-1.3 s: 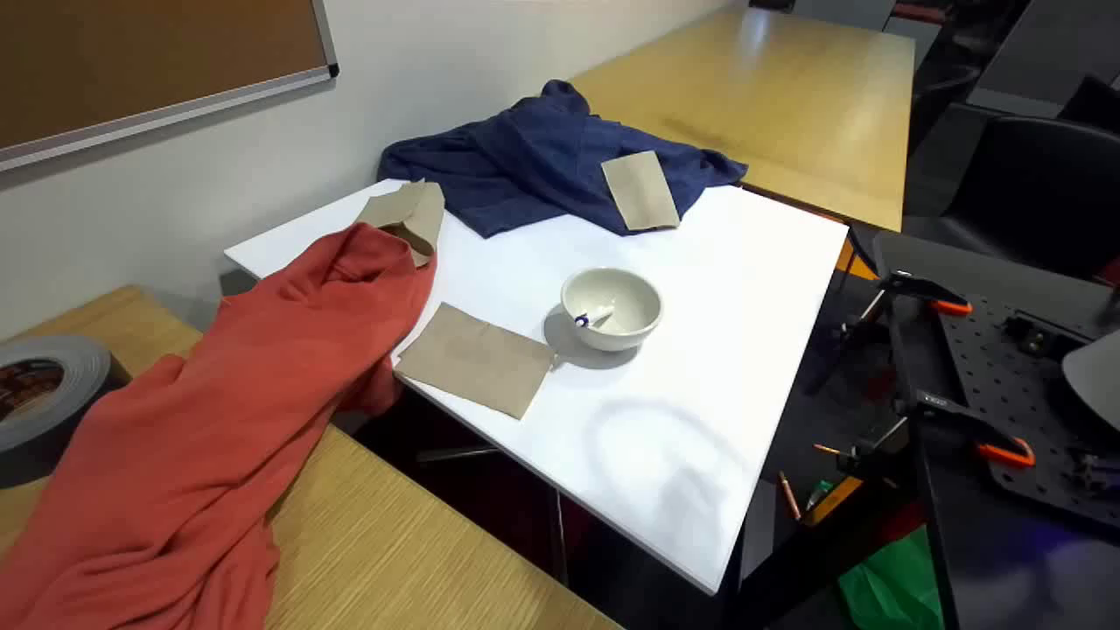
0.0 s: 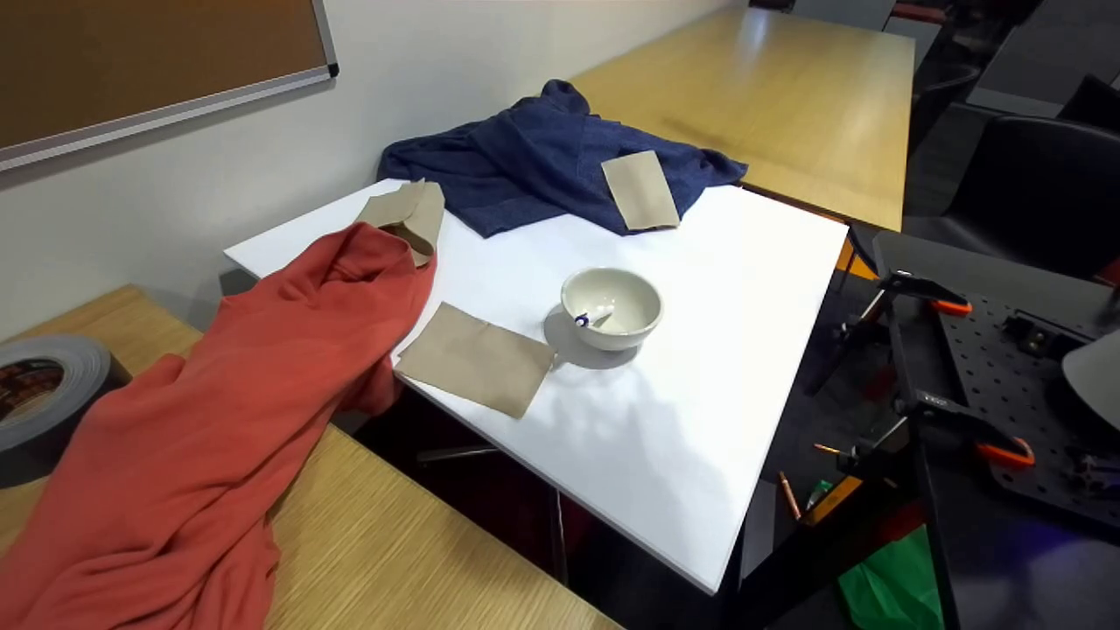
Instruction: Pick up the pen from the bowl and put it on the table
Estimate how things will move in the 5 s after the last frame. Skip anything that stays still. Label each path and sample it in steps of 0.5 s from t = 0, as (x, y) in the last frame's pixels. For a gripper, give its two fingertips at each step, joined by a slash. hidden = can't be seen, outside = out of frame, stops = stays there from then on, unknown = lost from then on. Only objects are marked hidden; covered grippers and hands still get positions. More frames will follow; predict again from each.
gripper: outside/(988, 19) (792, 55)/(867, 106) (787, 49)/(862, 101) (695, 71)/(756, 129) (672, 131)/(745, 177) (665, 150)/(738, 193) (618, 165)/(679, 212) (588, 206)/(642, 250) (589, 229)/(635, 271) (596, 245)/(637, 281) (606, 271)/(637, 298)

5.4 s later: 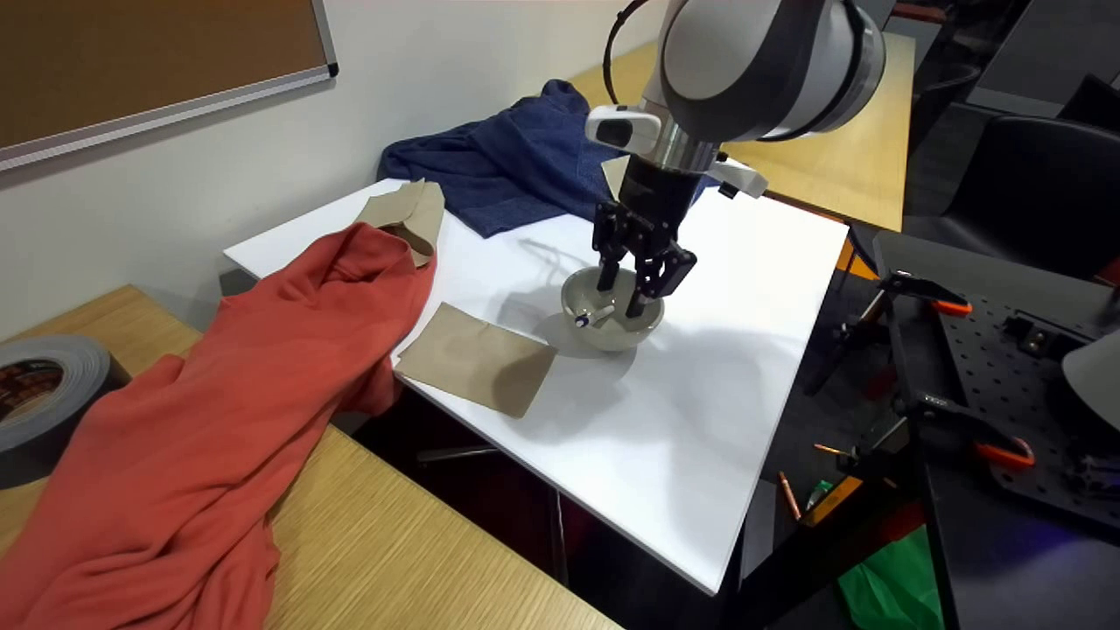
white pen with blue cap: (595, 317) (594, 316) (592, 311) (586, 266) (593, 192) (615, 188) (638, 183) (654, 182) (654, 190) (653, 205) (649, 223)
gripper: (605, 290)/(633, 314) (592, 304)/(614, 324) (593, 315)/(598, 320) (586, 271)/(592, 277) (594, 188)/(597, 194) (616, 149)/(615, 155) (650, 164)/(648, 170) (655, 182)/(653, 188) (654, 190)/(652, 196) (653, 206)/(651, 212) (652, 220)/(650, 225)

